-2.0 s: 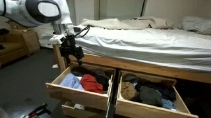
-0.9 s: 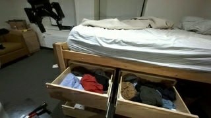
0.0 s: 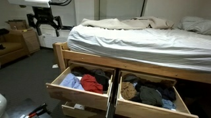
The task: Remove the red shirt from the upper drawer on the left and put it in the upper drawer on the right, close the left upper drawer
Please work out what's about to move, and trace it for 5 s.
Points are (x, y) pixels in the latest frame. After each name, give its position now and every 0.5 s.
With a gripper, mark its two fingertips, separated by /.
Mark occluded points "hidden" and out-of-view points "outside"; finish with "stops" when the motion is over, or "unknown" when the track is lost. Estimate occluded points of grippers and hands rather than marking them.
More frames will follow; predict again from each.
gripper: (58, 36)/(42, 35) (61, 39)/(45, 37) (78, 48)/(67, 46) (78, 49)/(68, 47) (78, 61)/(69, 59) (78, 63)/(70, 60) (84, 73)/(77, 70) (86, 74)/(79, 72) (85, 82)/(78, 80) (85, 82)/(77, 81) (93, 84)/(86, 83)

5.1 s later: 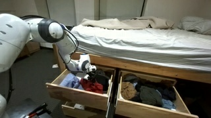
gripper: (93, 85)/(87, 83) (94, 86)/(88, 83) (94, 85)/(90, 82) (91, 82)/(89, 80) (90, 82)/(90, 82) (91, 84)/(90, 83) (91, 86)/(88, 84) (91, 90)/(87, 86) (94, 88)/(91, 84) (94, 87)/(93, 85) (93, 86)/(93, 86)

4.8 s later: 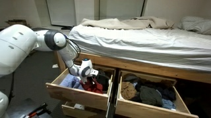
red shirt: (92, 85) (94, 86) (105, 88) (115, 76) (123, 60) (120, 60) (117, 66) (138, 89) (171, 111) (162, 111) (152, 104)
gripper: (93, 86)/(93, 86) (99, 86)/(99, 86) (113, 85)/(113, 85) (120, 66)/(119, 65) (122, 35)/(121, 35) (122, 23)/(122, 23) (118, 44)/(118, 44) (141, 72)/(141, 71) (198, 100)/(197, 98) (165, 96)/(165, 94) (160, 83)/(159, 82)

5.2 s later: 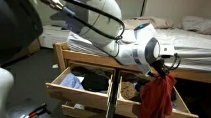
red shirt: (158, 100) (164, 89) (165, 71) (140, 64) (132, 89) stops
gripper: (164, 76)/(163, 76) (172, 61)/(171, 61) (164, 43)/(163, 43) (153, 40)/(150, 40) (153, 39)/(150, 39) (152, 42)/(146, 41) (143, 49)/(135, 47) (134, 53)/(126, 51) (134, 47)/(125, 46) (124, 65)/(117, 62) (117, 72)/(110, 68)

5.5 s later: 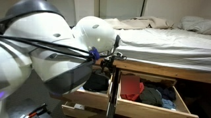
gripper: (110, 77)/(102, 73) (102, 81)/(94, 78) (100, 86)/(91, 82) (99, 102)/(91, 100) (101, 112)/(95, 111) (100, 110)/(96, 110) (98, 112)/(95, 111) (97, 109)/(97, 108) (97, 109)/(97, 108) (99, 110)/(99, 109) (102, 110)/(102, 105)

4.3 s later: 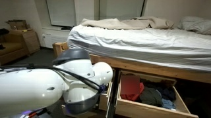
wooden drawer: (82, 86) (83, 85) (84, 83) (86, 81) (87, 79) (87, 79) (87, 79) (87, 79) (88, 78) (88, 77) (89, 77)
gripper: (97, 109)/(98, 108) (101, 110)/(101, 107) (104, 108)/(103, 104) (103, 94)/(101, 93) (103, 87)/(101, 87) (100, 95)/(99, 93) (97, 103)/(97, 98) (100, 98)/(99, 93) (101, 90)/(98, 85) (101, 86)/(98, 82) (101, 81)/(96, 77)

